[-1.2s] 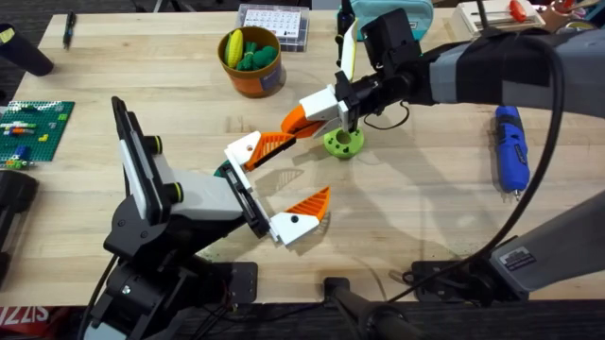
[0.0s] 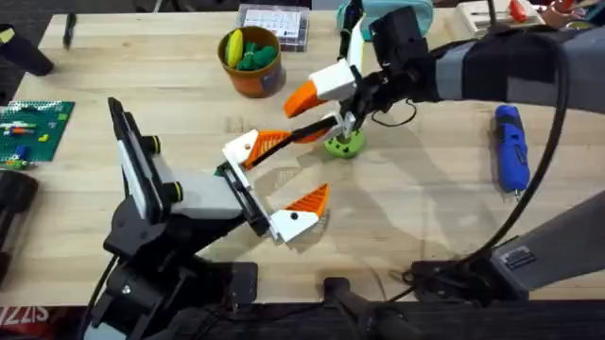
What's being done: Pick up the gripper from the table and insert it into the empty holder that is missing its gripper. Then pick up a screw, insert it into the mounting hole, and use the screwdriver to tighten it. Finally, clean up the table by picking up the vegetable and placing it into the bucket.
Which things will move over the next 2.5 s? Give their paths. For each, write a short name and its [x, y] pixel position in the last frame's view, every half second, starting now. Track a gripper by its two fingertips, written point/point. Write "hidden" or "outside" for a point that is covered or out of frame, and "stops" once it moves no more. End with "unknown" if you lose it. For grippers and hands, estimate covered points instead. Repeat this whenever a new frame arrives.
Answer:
orange gripper finger: [265, 145] [265, 145] [263, 146] [260, 146] [256, 144] [252, 143]
left gripper: [292, 133]/[328, 183] [291, 133]/[329, 182] [290, 134]/[328, 182] [287, 133]/[327, 181] [282, 129]/[324, 175] [278, 127]/[321, 171]
right gripper: [286, 116]/[293, 141] [278, 129]/[285, 145] [274, 137]/[281, 149] [269, 140]/[279, 150] [265, 136]/[275, 147] [262, 134]/[272, 145]

